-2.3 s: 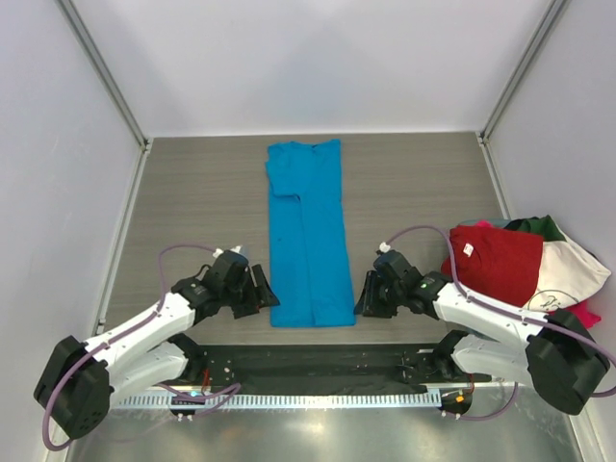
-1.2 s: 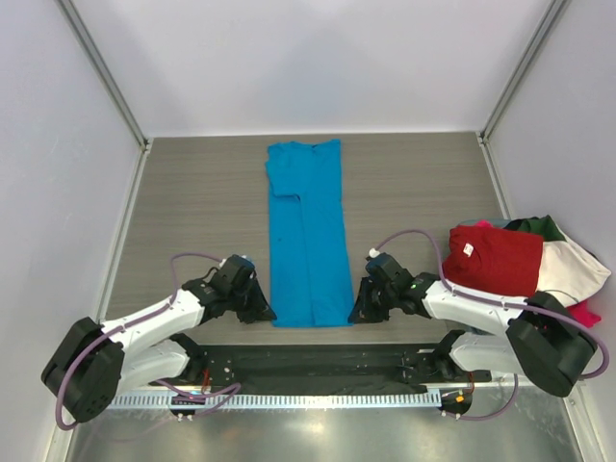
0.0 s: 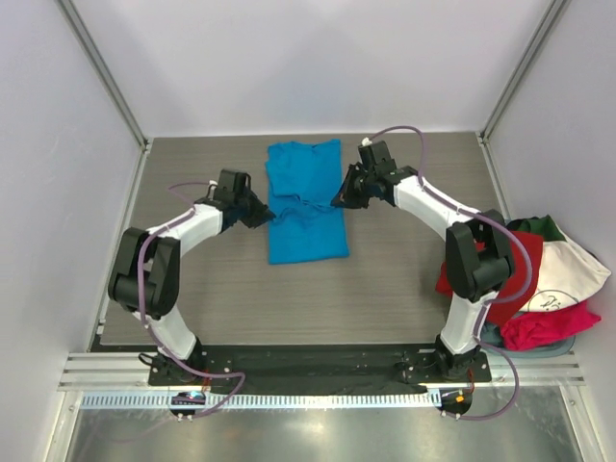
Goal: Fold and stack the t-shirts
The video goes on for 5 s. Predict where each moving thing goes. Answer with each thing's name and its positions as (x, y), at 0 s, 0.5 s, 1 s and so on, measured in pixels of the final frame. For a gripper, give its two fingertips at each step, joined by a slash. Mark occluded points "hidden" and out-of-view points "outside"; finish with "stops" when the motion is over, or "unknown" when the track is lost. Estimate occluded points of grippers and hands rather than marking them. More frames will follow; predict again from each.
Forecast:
blue t-shirt: (307, 203) (307, 200) (307, 200) (307, 200) (307, 200) (307, 200) (307, 204) (309, 215) (310, 222) (309, 214) (308, 207)
robot's left gripper: (274, 215)/(274, 215) (270, 204)/(278, 193) (260, 228)/(276, 214) (263, 253)/(279, 242) (268, 257)/(282, 247) (271, 259)/(279, 253) (274, 255)/(274, 255) (276, 265)/(276, 265) (275, 256)/(275, 256) (270, 206)/(270, 206) (270, 176)/(270, 175)
robot's right gripper: (333, 203)/(334, 204) (331, 195)/(344, 201) (344, 218)/(357, 223) (341, 244)/(352, 248) (343, 250)/(343, 250) (343, 251)/(343, 251) (342, 252)/(342, 252) (347, 258)/(347, 258) (355, 254)/(355, 254) (347, 200)/(347, 200) (339, 162)/(345, 165)

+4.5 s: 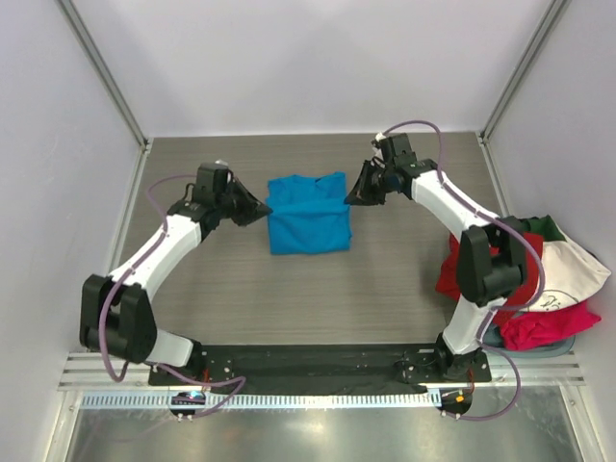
blue t-shirt: (309, 215) (308, 207) (308, 203) (308, 203) (308, 203) (306, 205) (256, 219) (217, 227) (204, 225) stops
robot's left gripper: (270, 209)/(270, 209) (269, 178)/(269, 178) (259, 189)/(275, 170) (259, 188)/(271, 176) (268, 188)/(275, 181) (273, 188)/(273, 188) (214, 221)/(214, 221) (151, 212)/(162, 195) (170, 214)/(188, 188) (237, 213)/(263, 200) (238, 243)/(264, 236)
robot's right gripper: (348, 201)/(348, 201) (340, 164)/(344, 166) (343, 166)/(365, 176) (342, 177)/(354, 181) (347, 179)/(357, 183) (355, 202)/(363, 205) (346, 212)/(354, 215) (342, 219)/(351, 222) (341, 212)/(362, 216) (359, 217)/(389, 218) (376, 244)/(406, 248)

